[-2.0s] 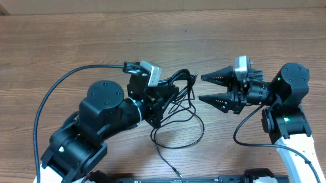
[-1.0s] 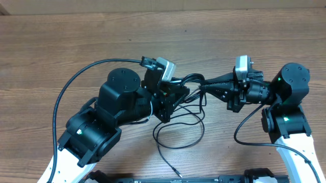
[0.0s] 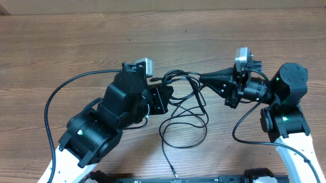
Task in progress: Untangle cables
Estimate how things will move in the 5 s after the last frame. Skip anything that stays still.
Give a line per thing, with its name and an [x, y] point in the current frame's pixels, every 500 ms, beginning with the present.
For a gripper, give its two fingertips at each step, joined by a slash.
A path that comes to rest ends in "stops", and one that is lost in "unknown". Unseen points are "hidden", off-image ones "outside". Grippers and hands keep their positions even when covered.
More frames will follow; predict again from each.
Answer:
tangled black cables: [183, 103] [183, 101] [182, 102] [185, 103] [190, 106] [190, 105] [192, 105] [192, 105] [192, 105] [192, 105] [190, 105]
robot's left gripper: [171, 89]/[171, 89] [170, 90]/[170, 90] [169, 89]/[169, 89] [175, 85]/[175, 85] [188, 90]/[189, 90] [189, 91]/[190, 92] [187, 91]/[193, 94] [190, 92]/[191, 92] [191, 91]/[191, 91] [191, 91]/[191, 91] [184, 95]/[184, 95]
robot's right gripper: [201, 77]/[201, 77] [203, 73]/[203, 73] [210, 66]/[214, 65] [199, 91]/[202, 75] [200, 86]/[200, 85] [200, 84]/[200, 84] [201, 80]/[201, 80] [202, 77]/[202, 77] [201, 80]/[202, 74] [199, 91]/[204, 63] [199, 81]/[208, 59]

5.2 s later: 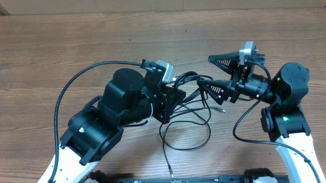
robot's right gripper: [199, 81]/[209, 58] [199, 81]/[209, 59] [199, 81]/[209, 59] [199, 81]/[209, 59] [199, 81]/[209, 59] [199, 81]/[209, 59] [199, 81]/[209, 59] [199, 81]/[209, 59] [200, 78]/[211, 56] [199, 84]/[207, 60] [200, 84]/[204, 67]

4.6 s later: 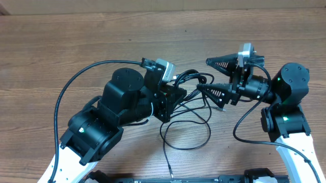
robot's left gripper: [185, 92]/[185, 92] [185, 92]/[185, 92] [184, 91]/[184, 91] [184, 91]/[184, 91] [183, 89]/[184, 90] [182, 89]/[182, 89] [182, 89]/[182, 89] [187, 89]/[187, 89] [191, 88]/[191, 88] stops
robot's right gripper: [199, 85]/[206, 62] [201, 80]/[203, 70] [202, 75]/[202, 75] [205, 67]/[205, 67] [212, 60]/[212, 60] [215, 60]/[220, 59] [207, 79]/[212, 66] [207, 82]/[211, 65] [207, 80]/[211, 66] [206, 74]/[207, 71] [207, 73]/[207, 73]

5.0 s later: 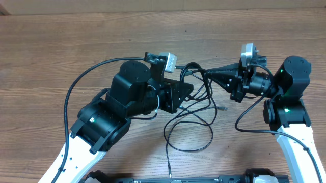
tangled black cables: [194, 100] [197, 100] [196, 100] [195, 100] [196, 101] [199, 101] [200, 101] [200, 102] [200, 104] [188, 107] [177, 111]
robot's left gripper: [192, 88]/[192, 88] [192, 89]/[192, 89] [192, 88]/[192, 89] [192, 88]/[192, 88] [195, 89]/[196, 89] [199, 87]/[199, 87] [202, 89]/[202, 89] [202, 90]/[202, 90] [200, 91]/[200, 92] [178, 90]/[178, 90] [157, 95]/[157, 95]
robot's right gripper: [207, 73]/[207, 73] [223, 58]/[223, 58] [222, 66]/[225, 58] [215, 82]/[216, 67] [214, 80]/[216, 65] [213, 78]/[216, 64] [214, 70]/[216, 64] [217, 61]/[218, 60] stops

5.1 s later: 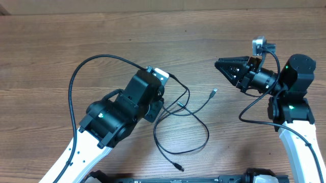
tangled black cables: [174, 111] [173, 110] [171, 109] [166, 109] [159, 109] [152, 109] [146, 111] stops
robot's left gripper: [152, 95]/[152, 95] [139, 99]/[139, 99] [141, 103]/[141, 103] [127, 99]/[127, 99] [99, 99]/[126, 100] [108, 93]/[135, 93] [112, 74]/[141, 76] [79, 86]/[108, 80] stops
robot's right gripper: [216, 64]/[218, 61] [216, 65]/[218, 62] [216, 65]/[218, 63] [216, 66]/[218, 64] [216, 65]/[218, 64] [216, 67]/[223, 64] [215, 68]/[227, 66] [215, 68]/[228, 66] [215, 68]/[228, 67] [214, 71]/[228, 70] [214, 71]/[227, 71]

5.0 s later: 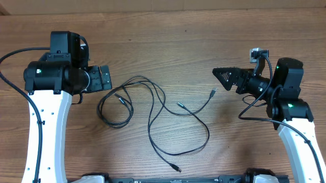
robot's right gripper: [214, 71]/[227, 71] [214, 71]/[227, 71] [214, 71]/[227, 71] [215, 71]/[227, 71] [189, 80]/[201, 73] [163, 98]/[173, 90] [159, 99]/[170, 92] [158, 98]/[169, 92] [155, 100]/[164, 96] [161, 98]/[161, 98] [157, 65]/[157, 65]

